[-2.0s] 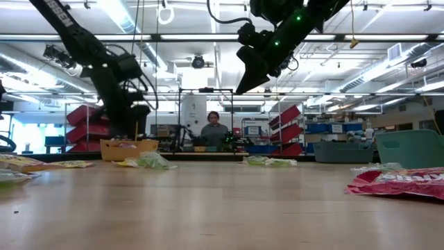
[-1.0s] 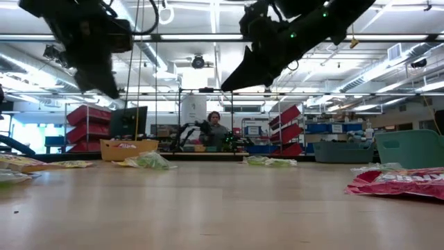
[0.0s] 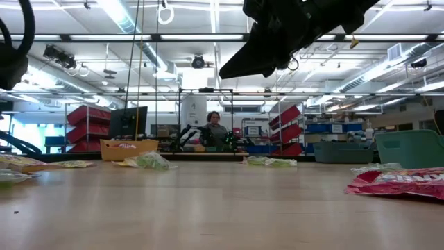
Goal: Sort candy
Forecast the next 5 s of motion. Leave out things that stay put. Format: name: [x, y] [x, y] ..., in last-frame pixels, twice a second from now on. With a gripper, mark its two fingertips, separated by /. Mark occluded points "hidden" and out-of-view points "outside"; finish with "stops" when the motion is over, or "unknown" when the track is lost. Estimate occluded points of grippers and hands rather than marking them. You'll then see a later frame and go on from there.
red Skittles packet: hidden hidden hidden hidden hidden hidden [30, 161] [34, 167] [37, 171] [49, 171] [100, 147]
green candy in clear wrapper: [8, 177] [8, 177] [7, 177] [6, 177] [10, 177] [36, 174] [67, 173] [72, 172] [78, 172] [86, 172] [97, 172]
yellow candy packet: [15, 164] [15, 164] [15, 164] [15, 164] [16, 164] [21, 164] hidden hidden hidden [22, 164] [26, 164]
robot's left gripper: outside outside outside outside outside outside [83, 99]/[83, 99] [78, 107]/[74, 104] [68, 154]/[58, 153] [60, 170]/[57, 169] [124, 120]/[124, 120]
robot's right gripper: [221, 74]/[222, 75] [221, 74]/[221, 75] [221, 76]/[222, 77] [222, 78]/[222, 79] [224, 80]/[224, 82] [224, 81]/[224, 82] [219, 76]/[220, 78] [215, 67]/[216, 73] [216, 69]/[218, 75] stops

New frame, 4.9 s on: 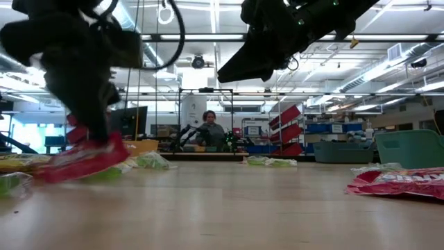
red Skittles packet: [82, 160] [175, 97] [191, 86] [201, 166] [201, 166] [186, 138] [172, 110] [160, 97] [152, 106] [147, 113] [143, 120]
robot's left gripper: [108, 138]/[107, 138] [172, 76]/[172, 76] [191, 62]/[191, 62] [182, 60]/[182, 60] [158, 64]/[158, 64] [152, 66]/[152, 66] [150, 69]/[150, 69] [136, 38]/[137, 38] [121, 24]/[121, 24] stops
robot's right gripper: [219, 75]/[220, 78] [206, 43]/[209, 56] [207, 57]/[210, 66] [209, 61]/[211, 69] [206, 125]/[208, 127] [200, 173]/[201, 168] [180, 129]/[180, 129] [153, 85]/[153, 85] [141, 101]/[141, 101] [147, 104]/[147, 104] [145, 107]/[146, 108]

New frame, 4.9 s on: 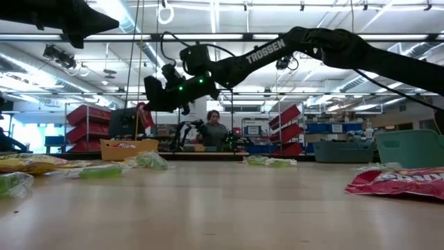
red Skittles packet: [144, 116] [136, 135] [132, 142] [129, 148] stops
yellow candy packet: [28, 164] [28, 164] [28, 164] [28, 164] [28, 164] [28, 164] [28, 164] [28, 164] [28, 164] [34, 164] [39, 164]
robot's left gripper: [120, 26]/[120, 26] [120, 27]/[120, 27] [123, 41]/[123, 41] [138, 55]/[138, 55] [141, 51]/[141, 51] [148, 55]/[148, 55] [114, 81]/[114, 81] [5, 113]/outside outside outside outside
robot's right gripper: [145, 107]/[145, 107] [141, 102]/[147, 105] [146, 78]/[148, 79] [148, 88]/[148, 88] [170, 73]/[170, 73] [220, 82]/[220, 82] [226, 86]/[226, 86] stops

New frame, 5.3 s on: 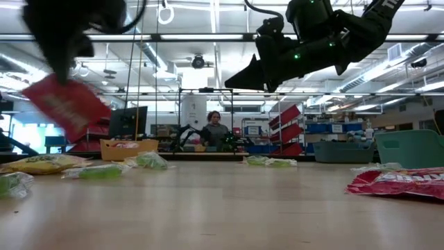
red Skittles packet: [67, 106] [96, 111] [120, 121] [121, 139] [117, 142] [117, 142] [120, 145] [127, 146] [135, 147] stops
robot's left gripper: [67, 83]/[67, 83] [132, 88]/[132, 88] [123, 114]/[123, 114] [121, 137]/[121, 137] [117, 134]/[118, 139] [127, 125]/[128, 126] [120, 145]/[120, 145] [127, 148]/[127, 148] [141, 137]/[141, 137] [143, 143]/[143, 143] [152, 136]/[152, 136]

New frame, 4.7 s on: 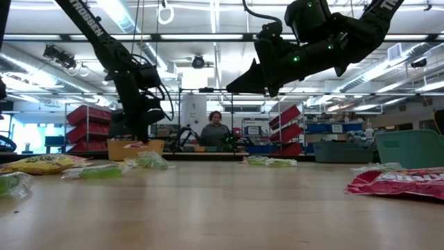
red Skittles packet: [402, 183] [402, 183] [402, 183] [401, 183] [363, 179] [316, 174] [277, 170] [264, 166] [234, 141] [220, 114] [209, 95]
robot's left gripper: [145, 142]/[145, 143] [171, 115]/[171, 115] [213, 73]/[213, 73] [209, 82]/[209, 82] [208, 87]/[208, 87] [208, 80]/[208, 80] [204, 87]/[204, 87] [201, 91]/[201, 91] [198, 83]/[197, 82] [197, 95]/[194, 83] [199, 92]/[195, 77]
robot's right gripper: [227, 89]/[227, 89] [238, 78]/[238, 79] [312, 98]/[307, 109] [386, 168]/[367, 178] [340, 184]/[338, 185] [256, 143]/[256, 143] [293, 156]/[292, 159] [286, 167]/[286, 168] [245, 127]/[245, 127] [234, 102]/[234, 102] [226, 89]/[226, 89]

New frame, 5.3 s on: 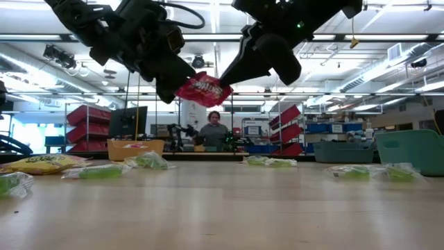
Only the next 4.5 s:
red Skittles packet: [204, 90] [202, 101] [179, 117] [151, 129] [143, 138] [140, 143] stops
robot's left gripper: [200, 90]/[194, 75] [199, 92]/[199, 91] [172, 104]/[172, 104] [144, 123]/[144, 123] [140, 137]/[140, 137] [140, 134]/[145, 133] [160, 126]/[162, 125] [191, 102]/[191, 102] [190, 106]/[190, 106] [189, 109]/[189, 109]
robot's right gripper: [221, 84]/[221, 84] [222, 83]/[222, 82] [234, 90]/[237, 84] [236, 93]/[240, 87] [234, 94]/[237, 89] [234, 94]/[237, 89] [261, 122]/[261, 120] [387, 141]/[378, 143] outside outside

